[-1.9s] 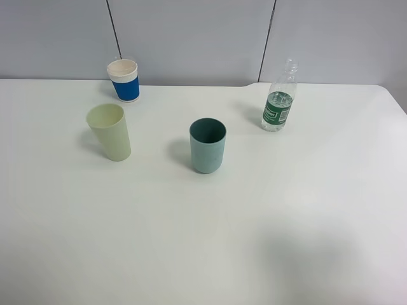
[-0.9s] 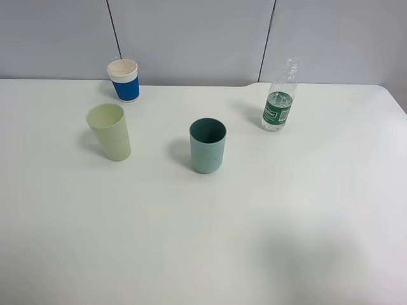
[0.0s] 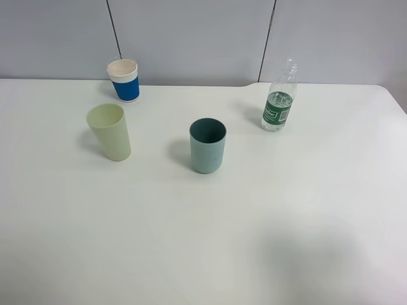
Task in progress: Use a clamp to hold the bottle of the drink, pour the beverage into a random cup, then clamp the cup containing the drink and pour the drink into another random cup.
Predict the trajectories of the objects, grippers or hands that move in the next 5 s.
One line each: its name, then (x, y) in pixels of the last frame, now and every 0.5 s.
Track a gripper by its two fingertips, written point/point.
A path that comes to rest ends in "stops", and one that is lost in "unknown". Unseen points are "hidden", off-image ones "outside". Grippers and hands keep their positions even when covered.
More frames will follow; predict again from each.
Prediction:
black robot gripper: outside outside outside outside outside outside outside (367, 71)/(396, 71) (320, 87)/(370, 85) (293, 105)/(339, 101) (273, 113)/(315, 110)

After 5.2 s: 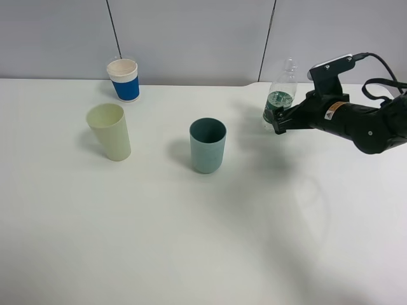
clear bottle with green label: (280, 100) (280, 100) (280, 100) (279, 98) (284, 89) (294, 60) (277, 64) (258, 69) (244, 72) (241, 75) (244, 78)
black robot gripper: (267, 114)/(308, 111) (260, 111)/(300, 109) (252, 104)/(294, 103) (261, 103)/(291, 102) (266, 94)/(294, 93) (274, 68)/(305, 65) (258, 76)/(290, 66) (239, 83)/(270, 68) (227, 88)/(255, 68) (226, 92)/(247, 65) (232, 96)/(245, 64)

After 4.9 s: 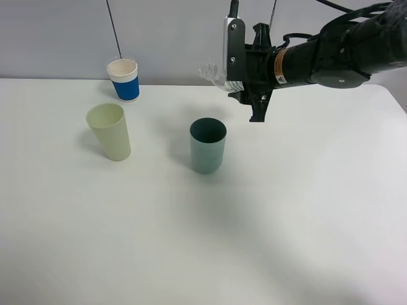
clear bottle with green label: (244, 78) (245, 81) (245, 84) (246, 88) (248, 86) (250, 85) (251, 83) (251, 83) (251, 82) (248, 82) (246, 79)
black robot gripper: (230, 95)/(245, 64) (236, 99)/(243, 66) (243, 104)/(240, 68) (249, 108)/(238, 70) (254, 107)/(239, 70) (258, 106)/(240, 70) (261, 103)/(238, 69) (261, 102)/(238, 69) (262, 101)/(238, 68) (260, 101)/(236, 68) (258, 99)/(235, 65)

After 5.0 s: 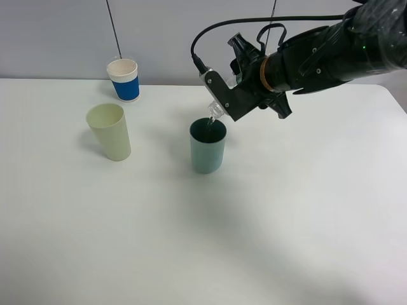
clear bottle with green label: (246, 79) (241, 65) (241, 64) (241, 65) (240, 66) (237, 67) (239, 73) (248, 76) (274, 72) (302, 70) (362, 99)
black robot gripper: (258, 98)/(235, 65) (254, 84)/(229, 50) (257, 81)/(227, 52) (259, 77)/(225, 55) (258, 76)/(223, 57) (253, 80)/(222, 56) (240, 92)/(235, 54) (232, 90)/(259, 64) (253, 85)/(285, 71) (275, 81)/(313, 78) (334, 99)/(371, 103)

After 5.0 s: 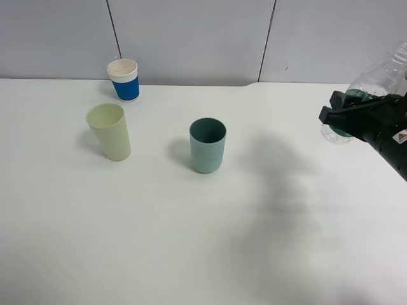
clear bottle with green label: (363, 97) (345, 125) (331, 145) (332, 147) (335, 151) stops
black robot gripper: (335, 97)/(373, 100) (322, 125)/(356, 127) (313, 146)/(344, 148) (309, 146)/(347, 149) (306, 140)/(358, 142) (310, 115)/(368, 119) (342, 78)/(396, 86) (367, 26)/(406, 38) (375, 2)/(406, 9) outside outside

